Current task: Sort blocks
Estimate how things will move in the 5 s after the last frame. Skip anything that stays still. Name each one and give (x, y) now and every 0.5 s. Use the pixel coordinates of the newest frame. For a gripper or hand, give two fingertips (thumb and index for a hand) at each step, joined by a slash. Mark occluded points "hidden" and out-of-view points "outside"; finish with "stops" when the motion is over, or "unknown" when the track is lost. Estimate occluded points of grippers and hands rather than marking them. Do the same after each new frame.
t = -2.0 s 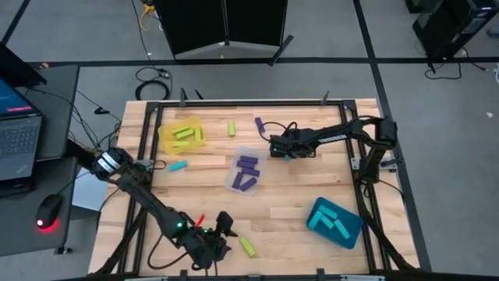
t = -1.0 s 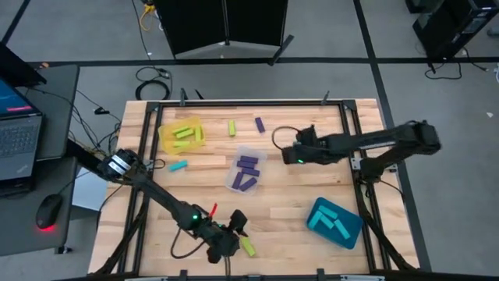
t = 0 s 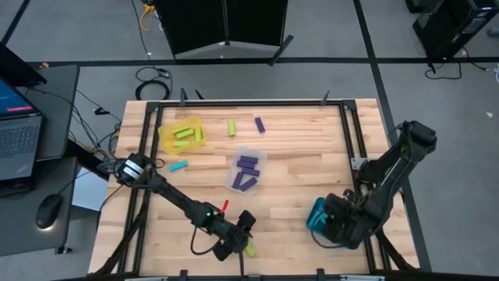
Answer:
lime green block: (249, 247) (249, 247) (241, 213) (233, 180) (212, 144) (191, 132) (186, 138) stops
robot's left gripper: (253, 237)/(244, 248) (250, 239)/(242, 248) (248, 240)/(244, 244) (253, 218)/(250, 224) (211, 143)/(214, 148) (184, 131)/(189, 133) (181, 131)/(193, 137) (197, 146)/(204, 157) (189, 175)/(192, 185) (177, 185)/(181, 196) (178, 186)/(181, 196)
robot's right gripper: (325, 220)/(330, 212) (319, 221)/(329, 205) (314, 217)/(321, 202) (308, 213)/(313, 196) (298, 195)/(305, 181) (272, 164)/(281, 151) (264, 136)/(273, 125) (260, 119)/(269, 112) (257, 119)/(267, 112) (254, 123)/(264, 116) (254, 127)/(262, 121)

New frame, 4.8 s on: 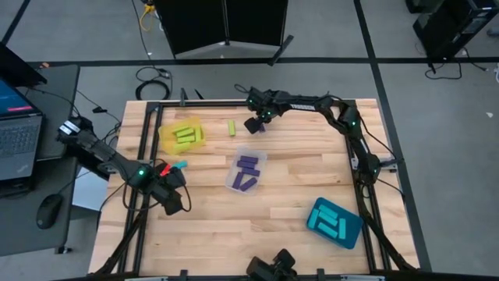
purple block: (260, 125) (262, 125) hidden hidden hidden hidden (243, 183) stops
robot's left gripper: (178, 186)/(181, 196) (179, 186)/(183, 197) (179, 186)/(183, 197) (175, 179)/(181, 188) (174, 168)/(182, 177) (174, 168)/(182, 180) (174, 171)/(183, 179) (172, 168)/(183, 177) (171, 165)/(182, 175) (174, 163)/(185, 173) (174, 162)/(185, 172)
robot's right gripper: (253, 126)/(263, 120) (258, 129)/(262, 126) (261, 124)/(264, 121) (248, 147)/(249, 143) (244, 167)/(247, 155) (243, 168)/(246, 153) (239, 167)/(240, 152) (237, 168)/(238, 153) stops

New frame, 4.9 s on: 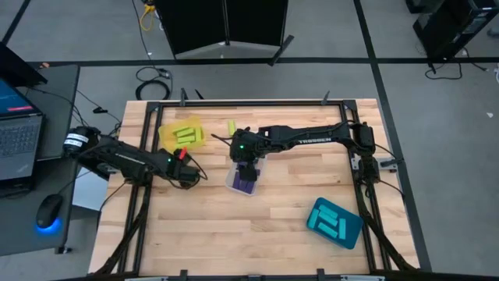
teal block: hidden hidden hidden hidden hidden hidden (271, 176) (308, 203) (318, 215) (324, 214) (328, 213)
robot's left gripper: (174, 162)/(185, 172) (173, 163)/(185, 172) (174, 164)/(185, 172) (177, 166)/(185, 173) (181, 169)/(184, 172) (205, 162)/(208, 166) (259, 169)/(260, 175) (308, 201)/(307, 207) (324, 216)/(323, 221) (320, 204)/(317, 220) (303, 198)/(303, 200)
robot's right gripper: (236, 171)/(237, 156) (236, 171)/(236, 157) (236, 170)/(236, 157) (236, 170)/(236, 157) (234, 169)/(234, 156) (238, 146)/(240, 129) (273, 130)/(274, 109) (277, 133)/(277, 111) (273, 137)/(273, 115) (271, 135)/(273, 114) (270, 127)/(273, 108)

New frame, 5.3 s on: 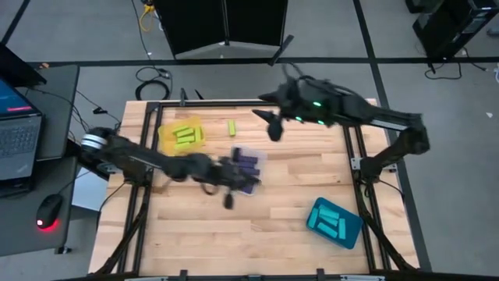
human hand: outside outside outside outside outside outside outside outside (249, 276)/(252, 256) (257, 272)/(247, 252) (246, 275)/(240, 258)
robot's left gripper: (263, 180)/(263, 182) (203, 153)/(203, 155) (196, 151)/(196, 152) (195, 150)/(195, 151) (195, 148)/(195, 150) (195, 149)/(195, 150) (195, 149)/(195, 150) (195, 147)/(195, 148) (195, 147)/(195, 148) (195, 140)/(196, 141) (195, 139)/(195, 140)
robot's right gripper: (254, 111)/(260, 98) (232, 125)/(239, 117) (225, 128)/(235, 120) (228, 128)/(239, 121) (213, 128)/(224, 121) (215, 118)/(226, 113) (219, 112)/(229, 106) (228, 119)/(238, 112) (221, 117)/(227, 106) (238, 126)/(233, 114) (225, 119)/(222, 106)

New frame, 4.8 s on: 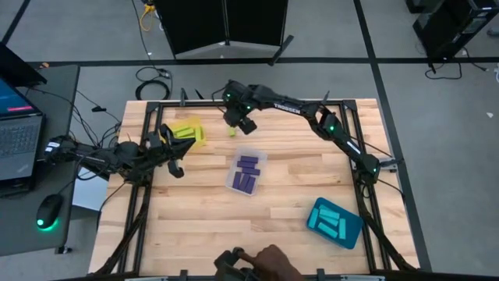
lime green block: (232, 128) (232, 128) (232, 128) (232, 128) (232, 128) (233, 128) (236, 127) (256, 127) (267, 128) stops
human hand: (251, 272)/(239, 254) (238, 279)/(242, 264) (251, 275)/(256, 259) (265, 271)/(269, 253) (278, 267)/(282, 248) (281, 265)/(284, 247) (282, 264)/(284, 246) (286, 267)/(289, 250) outside outside outside
robot's left gripper: (195, 139)/(195, 140) (193, 135)/(194, 136) (205, 134)/(206, 135) (219, 130)/(220, 131) (225, 127)/(226, 128) (226, 129)/(226, 129) (229, 128)/(229, 128) (250, 128)/(250, 128) (242, 121)/(242, 121) (227, 114)/(227, 114) (223, 113)/(223, 113)
robot's right gripper: (235, 125)/(228, 115) (213, 110)/(219, 98) (215, 95)/(224, 86) (234, 79)/(239, 71) (240, 79)/(245, 70) (240, 76)/(246, 67) (241, 73)/(247, 63) (242, 75)/(247, 66) (253, 78)/(258, 70) (256, 107)/(261, 100) (261, 128)/(267, 117)

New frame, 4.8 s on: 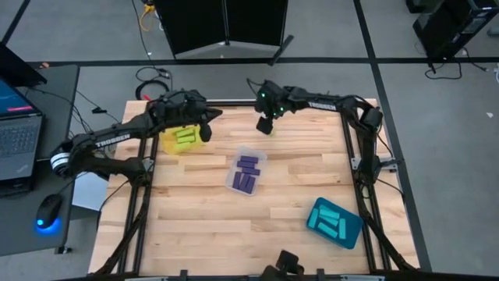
lime green block: (267, 128) (267, 128) (267, 129) (267, 129) (268, 126) (235, 124) (202, 122) (191, 128) (186, 137) stops
robot's left gripper: (222, 112)/(222, 112) (224, 114)/(224, 114) (224, 115)/(224, 115) (224, 114)/(224, 114) (222, 113)/(222, 113) (200, 106)/(200, 106) (183, 107)/(183, 107) (181, 109)/(181, 110) (180, 119)/(180, 119) (187, 130)/(187, 131) (194, 136)/(194, 136)
robot's right gripper: (259, 123)/(263, 114) (262, 129)/(269, 118) (266, 133)/(273, 123) (268, 133)/(271, 128) (268, 129)/(270, 125) (237, 122)/(239, 118) (199, 123)/(201, 119) (186, 134)/(190, 127) (179, 128)/(184, 115) (218, 122)/(223, 113) (276, 138)/(276, 138)

